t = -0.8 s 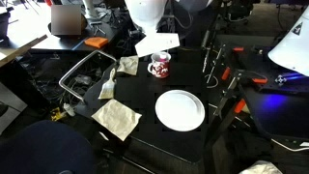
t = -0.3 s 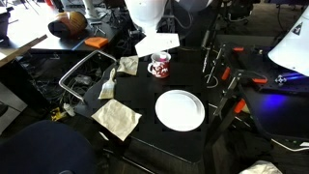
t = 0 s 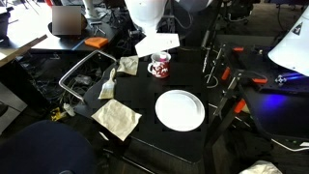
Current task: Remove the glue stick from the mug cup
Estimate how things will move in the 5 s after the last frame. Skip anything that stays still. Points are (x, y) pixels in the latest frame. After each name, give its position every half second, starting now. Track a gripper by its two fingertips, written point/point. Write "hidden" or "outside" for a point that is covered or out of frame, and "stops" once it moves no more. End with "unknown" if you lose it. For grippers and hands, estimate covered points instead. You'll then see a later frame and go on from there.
glue stick: (162, 64) (162, 64) (162, 64) hidden hidden hidden hidden hidden hidden (156, 52) (148, 42)
gripper: (159, 35)/(140, 41) (161, 36)/(142, 41) (166, 41)/(146, 44) (170, 46)/(151, 48) (172, 48)/(153, 51) (173, 51)/(154, 54) (171, 54)/(159, 56) (168, 55)/(161, 56) (166, 53)/(159, 53) (161, 40)/(154, 40) (153, 29)/(146, 28)

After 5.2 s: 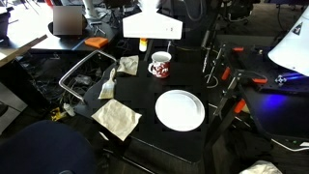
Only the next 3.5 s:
glue stick: (144, 40) (130, 51) (124, 63) (121, 76) (122, 82) (129, 85) (137, 84) (142, 84)
gripper: (149, 27)/(141, 27) (133, 36)/(125, 36) (121, 51)/(113, 53) (121, 63)/(114, 64) (125, 70)/(118, 71) (130, 63)/(113, 66) (131, 59)/(110, 63) unknown

